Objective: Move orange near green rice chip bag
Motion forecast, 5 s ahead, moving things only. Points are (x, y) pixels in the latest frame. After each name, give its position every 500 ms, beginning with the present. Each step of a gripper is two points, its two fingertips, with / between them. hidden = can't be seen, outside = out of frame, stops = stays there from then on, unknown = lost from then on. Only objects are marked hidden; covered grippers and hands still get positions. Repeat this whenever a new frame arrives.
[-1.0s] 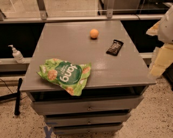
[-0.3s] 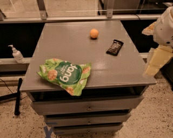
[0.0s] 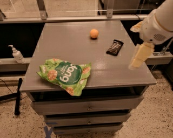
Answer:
orange: (94, 34) (94, 34) (94, 34) (94, 34) (94, 34) (93, 34) (96, 35) (99, 38) (107, 45) (110, 58) (107, 70)
robot gripper with yellow fingers: (131, 68)/(131, 30) (112, 56)/(116, 26) (98, 46)/(106, 24) (93, 42)/(103, 24) (88, 40)/(99, 26) (89, 38)/(92, 31) (92, 40)/(93, 34) (96, 43)/(97, 36) (104, 51)/(104, 42) (108, 64)/(105, 54) (106, 77)/(102, 64)

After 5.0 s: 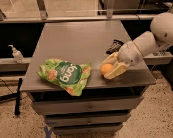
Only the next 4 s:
orange: (107, 70) (101, 75) (97, 72) (96, 69) stops
robot gripper with yellow fingers: (106, 77)/(102, 64) (99, 82)/(96, 68) (95, 79)/(92, 66) (93, 76)/(91, 63) (92, 75)/(91, 62) (92, 75)/(92, 62) (95, 81)/(93, 57) (102, 83)/(98, 51) (114, 75)/(108, 45)

